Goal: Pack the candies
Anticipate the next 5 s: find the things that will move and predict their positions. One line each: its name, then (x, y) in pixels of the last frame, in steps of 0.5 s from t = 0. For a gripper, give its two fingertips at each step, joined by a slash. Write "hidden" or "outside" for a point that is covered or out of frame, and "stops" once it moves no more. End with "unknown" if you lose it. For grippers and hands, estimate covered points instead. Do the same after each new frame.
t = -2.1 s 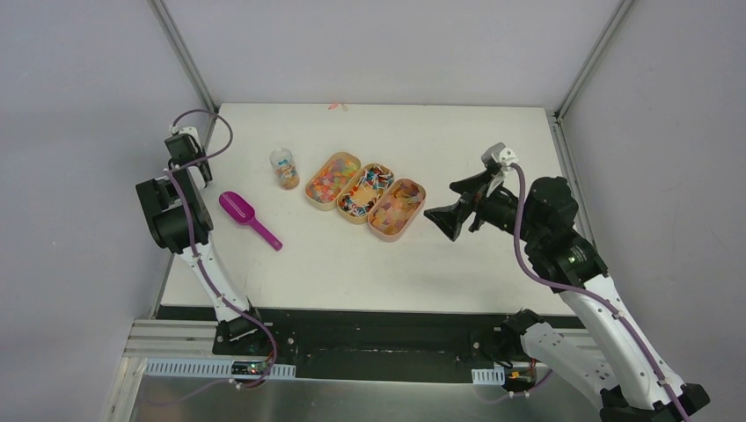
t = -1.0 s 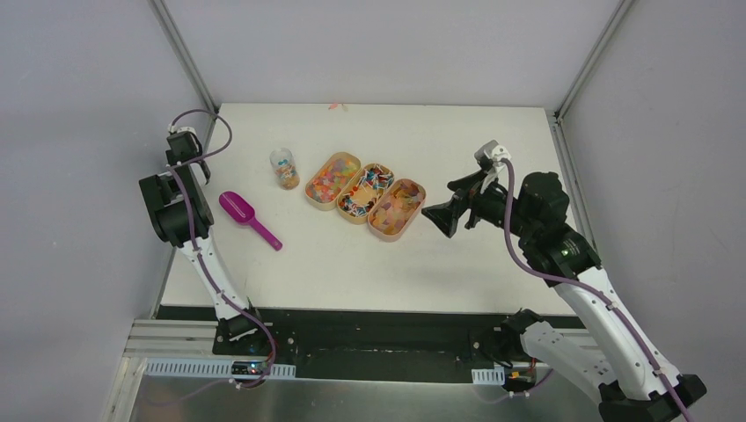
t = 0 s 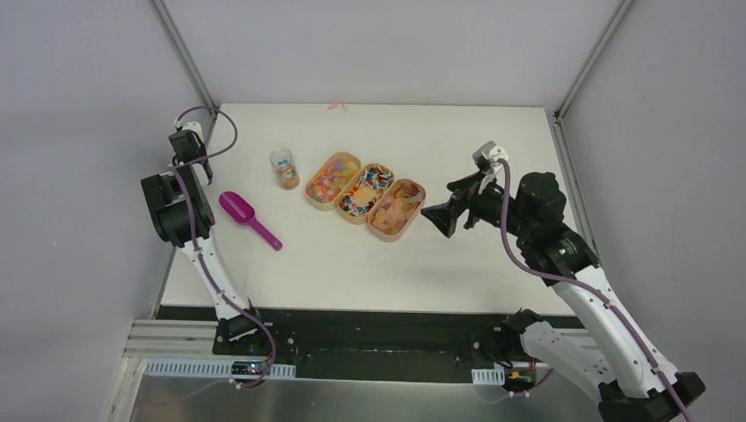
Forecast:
robot's left gripper: (191, 167)/(199, 166) (185, 166)/(196, 164) (176, 157)/(184, 156) (180, 167)/(189, 165) (190, 168)/(196, 166) (180, 159)/(194, 157) (180, 142)/(196, 139) (184, 158)/(194, 157) (176, 182)/(189, 178) (164, 179)/(187, 164) (167, 206)/(184, 190)
robot's right gripper: (422, 208)/(447, 185) (421, 208)/(445, 185) (418, 208)/(443, 186) (418, 208)/(442, 186) (417, 207)/(441, 185) (415, 204)/(440, 183) (411, 204)/(435, 185) (410, 197)/(434, 177) (417, 196)/(442, 174) (425, 197)/(451, 173) (428, 198)/(454, 173)

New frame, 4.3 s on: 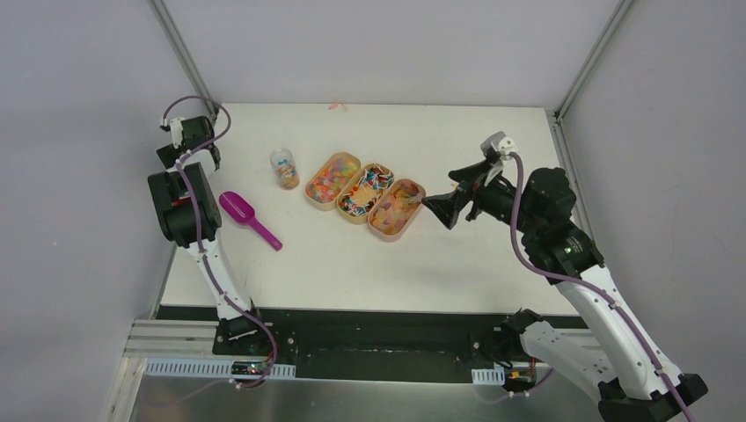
robot's left gripper: (170, 177)/(191, 168) (165, 201)/(184, 185) (163, 204)/(178, 185) (167, 199)/(181, 178) (163, 203)/(175, 182) (171, 199)/(179, 187) (168, 204)/(182, 189) (176, 192)/(190, 184) (186, 183)/(196, 179) (182, 184)/(198, 179) (167, 196)/(186, 190)
robot's right gripper: (423, 197)/(449, 173) (427, 198)/(453, 173) (429, 199)/(455, 174) (429, 197)/(455, 172) (435, 200)/(462, 173) (435, 198)/(462, 171) (439, 199)/(467, 170) (441, 199)/(470, 170) stops

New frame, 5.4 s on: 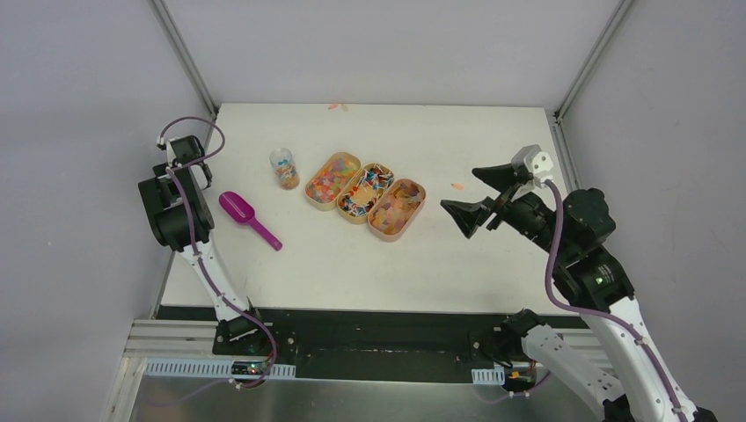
robot's left gripper: (166, 195)/(186, 189) (165, 193)/(183, 190) (167, 190)/(184, 188) (183, 177)/(194, 176) (209, 174)/(218, 173) (188, 171)/(199, 169) (195, 167)/(202, 165) (187, 175)/(195, 173) (192, 175)/(198, 173) (195, 174)/(199, 173) (200, 174)/(200, 174)

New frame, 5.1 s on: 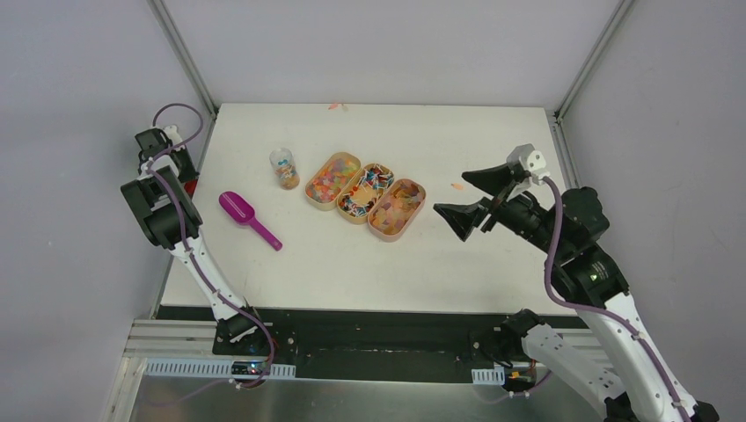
red jar lid: (191, 185) (198, 164) (221, 141) (271, 117) (328, 143) (373, 166) (374, 168) (374, 169) (379, 176) (384, 185) (378, 220)
robot's left gripper: (199, 174)/(199, 174) (199, 157)/(199, 157) (241, 132)/(241, 132) (271, 113)/(271, 113) (347, 149)/(347, 149) (366, 161)/(366, 161) (366, 158)/(366, 158) (367, 163)/(367, 163) (370, 168)/(370, 168) (370, 171)/(369, 170) (319, 158)/(342, 156)
robot's right gripper: (436, 204)/(462, 174) (446, 207)/(473, 175) (442, 204)/(468, 173) (396, 172)/(415, 155) (366, 163)/(380, 135) (369, 181)/(385, 139) (368, 187)/(386, 144) (365, 186)/(384, 145) (371, 186)/(383, 159) (377, 197)/(388, 171) (372, 235)/(383, 215)

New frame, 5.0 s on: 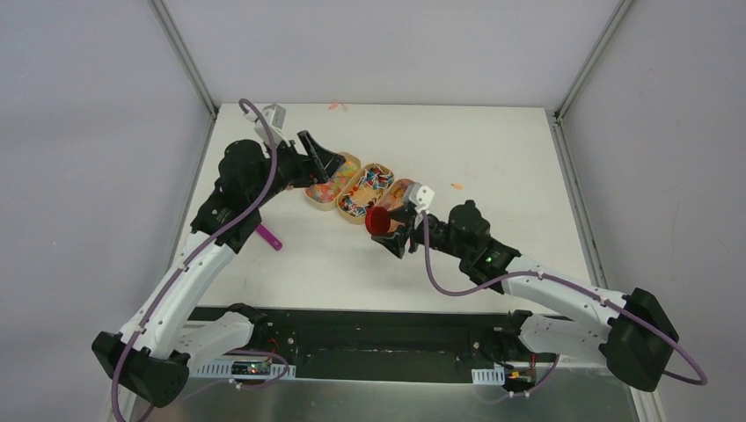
red jar lid: (378, 220) (359, 257) (353, 266) (352, 266) (353, 266) (353, 266) (353, 266) (353, 266) (353, 266) (352, 260) (351, 253)
robot's left gripper: (321, 158)/(343, 156) (274, 181)/(305, 175) (279, 201)/(308, 196) (299, 215)/(328, 215) (329, 238)/(361, 248) (342, 254)/(370, 268) (344, 253)/(371, 265) (344, 257)/(366, 268) (345, 256)/(368, 267) (346, 259)/(365, 268) (343, 250)/(362, 258)
robot's right gripper: (372, 234)/(383, 214) (357, 279)/(370, 263) (346, 277)/(365, 259) (358, 260)/(384, 236) (403, 237)/(435, 218) (426, 233)/(459, 217) (428, 235)/(461, 218) (426, 237)/(459, 220) stops

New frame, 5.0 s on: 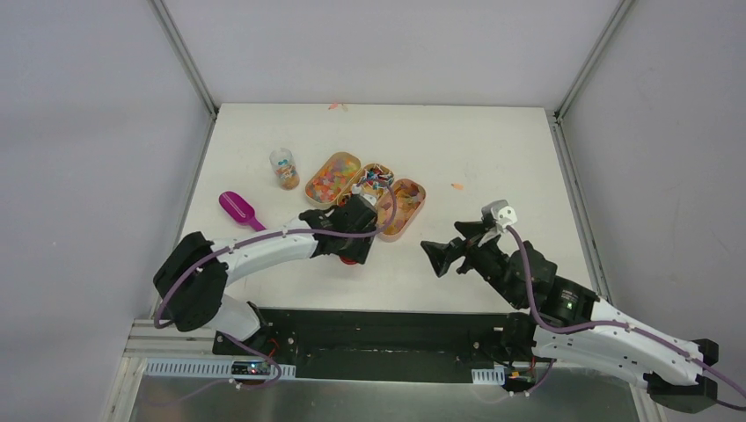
red jar lid: (351, 253) (312, 201) (276, 153) (279, 155) stops
robot's left gripper: (342, 245)/(361, 253) (294, 181)/(316, 184) (267, 150)/(288, 150) (272, 154)/(292, 154) (271, 154)/(293, 155) (268, 155)/(293, 155) (262, 147)/(289, 147) (256, 147)/(274, 145) (261, 153)/(276, 151) (262, 153)/(283, 150) (272, 154)/(299, 154)
robot's right gripper: (422, 241)/(454, 224) (408, 242)/(438, 223) (374, 236)/(405, 214) (371, 234)/(401, 211) stops

